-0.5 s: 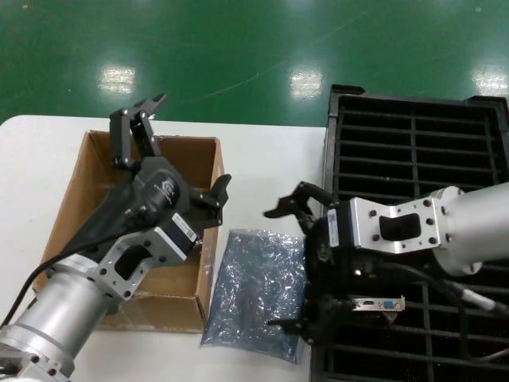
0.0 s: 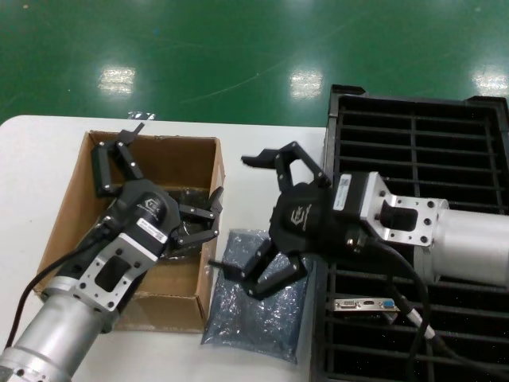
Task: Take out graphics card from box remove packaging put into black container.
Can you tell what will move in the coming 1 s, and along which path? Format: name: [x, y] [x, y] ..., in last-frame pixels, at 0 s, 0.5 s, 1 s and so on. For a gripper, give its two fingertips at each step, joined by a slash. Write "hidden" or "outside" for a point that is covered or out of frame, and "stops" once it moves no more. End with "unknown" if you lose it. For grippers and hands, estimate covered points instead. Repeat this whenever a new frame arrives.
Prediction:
robot's left gripper: [143, 129]/[219, 191] [114, 165]/[198, 206] [84, 209]/[170, 228]
robot's right gripper: [213, 272]/[243, 171] [253, 202]/[318, 132] [368, 203]/[449, 176]

